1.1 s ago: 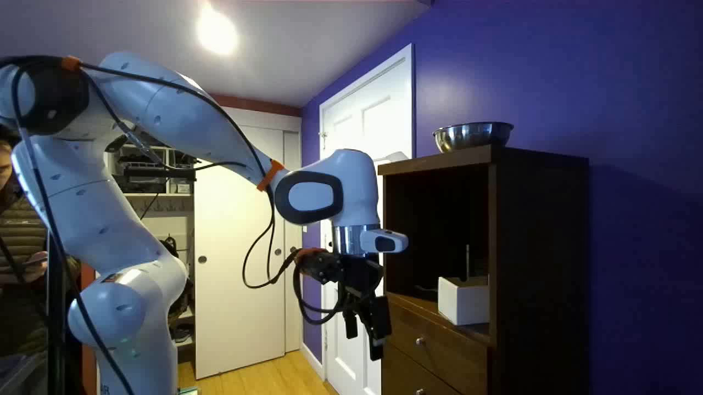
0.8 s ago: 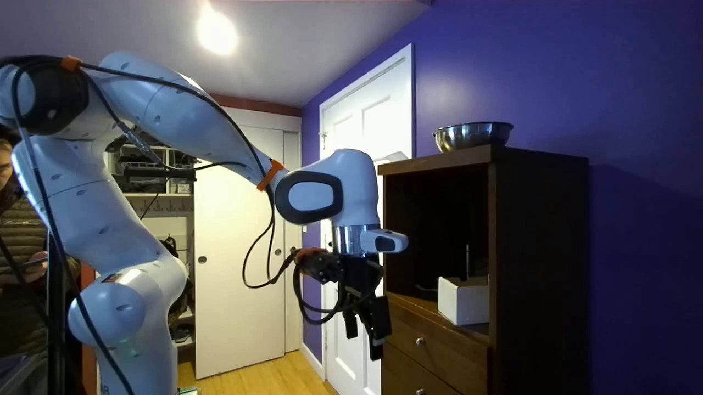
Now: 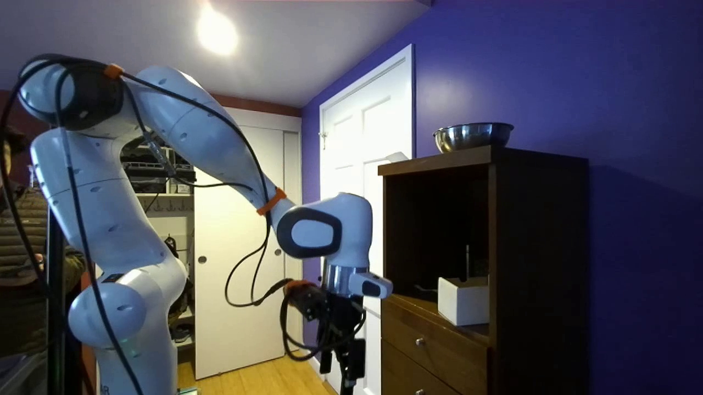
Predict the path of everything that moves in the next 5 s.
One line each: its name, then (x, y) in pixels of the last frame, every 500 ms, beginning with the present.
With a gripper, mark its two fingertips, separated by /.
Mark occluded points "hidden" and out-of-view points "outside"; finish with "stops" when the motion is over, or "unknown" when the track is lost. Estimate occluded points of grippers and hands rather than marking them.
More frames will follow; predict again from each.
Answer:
gripper: outside/(327, 373) outside outside outside outside outside outside outside outside outside outside

